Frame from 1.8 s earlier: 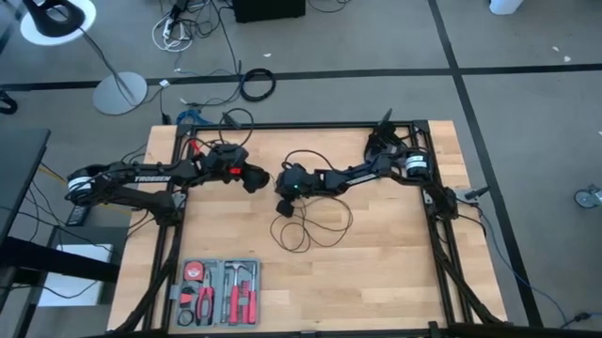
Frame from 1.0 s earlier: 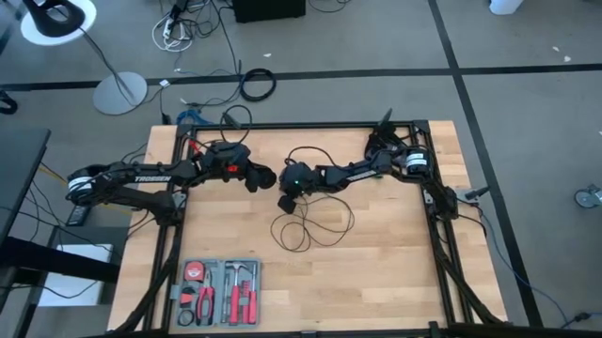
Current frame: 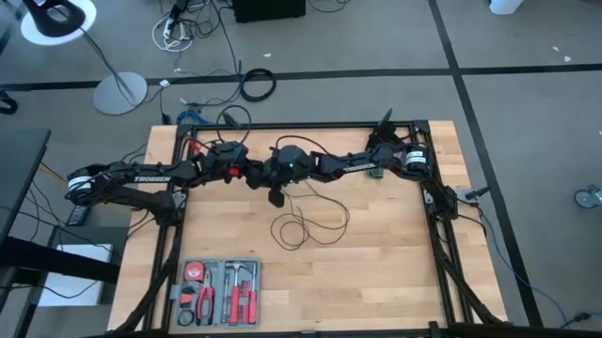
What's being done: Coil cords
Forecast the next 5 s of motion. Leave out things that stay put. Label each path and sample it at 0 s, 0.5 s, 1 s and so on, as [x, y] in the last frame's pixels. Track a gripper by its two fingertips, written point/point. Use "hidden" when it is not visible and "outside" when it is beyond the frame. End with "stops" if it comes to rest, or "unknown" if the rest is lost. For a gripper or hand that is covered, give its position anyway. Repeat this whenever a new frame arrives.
robot's left gripper: [263, 164]/[263, 164] [265, 164]/[265, 164] [260, 172]/[260, 172] [254, 176]/[254, 176] [249, 179]/[249, 179] [249, 178]/[249, 178] [249, 177]/[249, 177] [249, 177]/[249, 177] [251, 183]/[251, 183] [258, 185]/[258, 185] [262, 163]/[262, 163]
robot's right gripper: [255, 183]/[255, 183] [253, 184]/[253, 184] [256, 176]/[256, 176] [269, 179]/[270, 176] [267, 189]/[268, 186] [264, 190]/[265, 185] [272, 198]/[273, 193] [276, 198]/[276, 198] [278, 189]/[278, 189] [282, 183]/[282, 183] [270, 199]/[270, 199]

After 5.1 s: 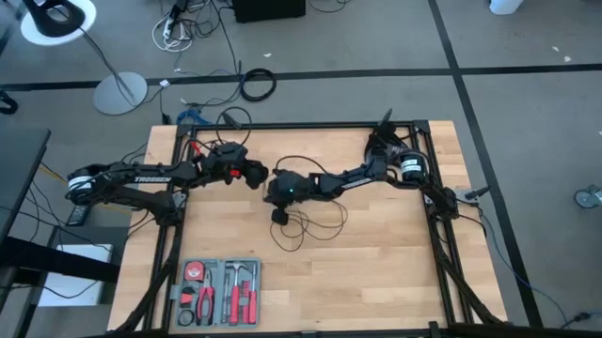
robot's left gripper: [261, 162]/[261, 162] [261, 163]/[261, 163] [256, 170]/[256, 170] [256, 178]/[256, 178] [251, 175]/[251, 175] stops
robot's right gripper: [264, 201]/[264, 201] [253, 183]/[253, 183] [254, 175]/[254, 175] [274, 175]/[274, 175] [292, 178]/[292, 178] [310, 173]/[310, 173] [294, 176]/[294, 176] [282, 187]/[283, 182] [286, 192]/[288, 186] [289, 193]/[291, 188] [295, 195]/[295, 194]

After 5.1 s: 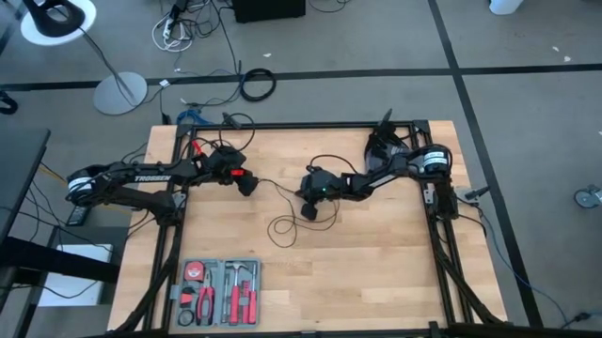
thin black cord: [296, 210] [299, 208] [302, 206] [312, 203] [322, 201] [325, 201] [325, 201] [327, 202] [330, 203] stops
robot's right gripper: [296, 194]/[296, 193] [311, 185]/[312, 185] [332, 188]/[332, 188] [368, 189]/[368, 189] [410, 190]/[410, 190] [397, 203]/[399, 202] [375, 210]/[381, 206] [323, 204]/[329, 197] [311, 209]/[314, 201] [300, 203]/[303, 194] [311, 180]/[315, 172]

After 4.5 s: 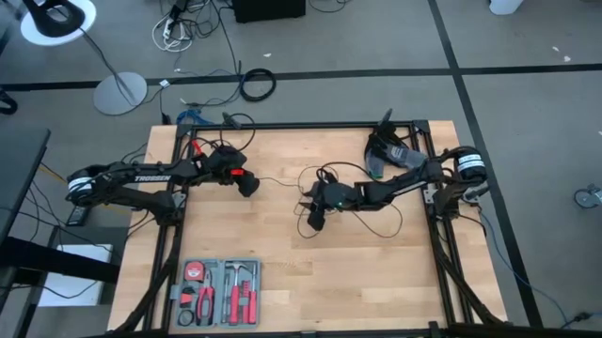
robot's left gripper: [254, 175]/[254, 175] [254, 175]/[254, 175] [254, 175]/[254, 175] [254, 175]/[254, 175] [255, 175]/[255, 175] [266, 170]/[266, 170] [263, 161]/[263, 161] [265, 165]/[265, 165] [265, 156]/[265, 156] [263, 165]/[263, 165] [264, 170]/[264, 170]
robot's right gripper: [300, 203]/[303, 194] [311, 180]/[315, 172] [280, 186]/[283, 178] [279, 185]/[282, 179] [281, 183]/[281, 183] [281, 189]/[281, 189] [259, 197]/[259, 197] [256, 185]/[256, 185] [253, 191]/[253, 191] [254, 182]/[254, 182] [253, 181]/[253, 181]

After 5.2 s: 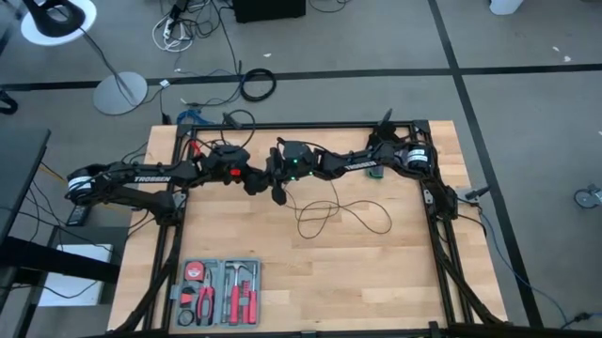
robot's left gripper: [263, 173]/[263, 173] [260, 177]/[260, 177] [256, 178]/[256, 178] [250, 177]/[250, 177] [247, 170]/[247, 170] [249, 166]/[249, 166] [252, 160]/[252, 160] stops
robot's right gripper: [253, 179]/[253, 179] [257, 175]/[257, 175] [268, 177]/[268, 176] [279, 182]/[281, 177] [282, 186]/[284, 181] [285, 188]/[287, 183] [284, 185]/[286, 180] [282, 179]/[284, 174] [278, 177]/[280, 171] [279, 174]/[281, 168] [285, 175]/[286, 174]

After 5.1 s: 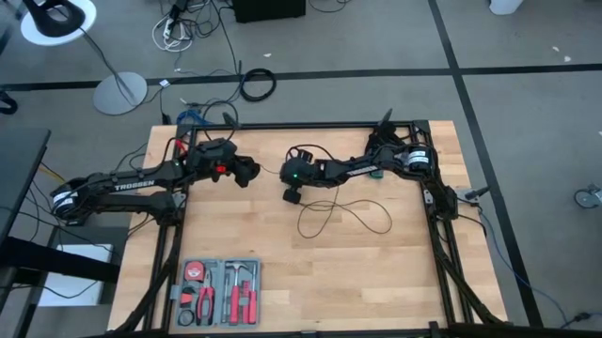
robot's right gripper: [286, 175]/[286, 174] [272, 190]/[272, 190] [252, 190]/[252, 190] [261, 191]/[261, 191] [272, 203]/[272, 202] [271, 206]/[272, 201] [269, 202]/[271, 195] [264, 197]/[266, 189] [261, 196]/[263, 191] [266, 195]/[266, 195] [261, 199]/[261, 199]

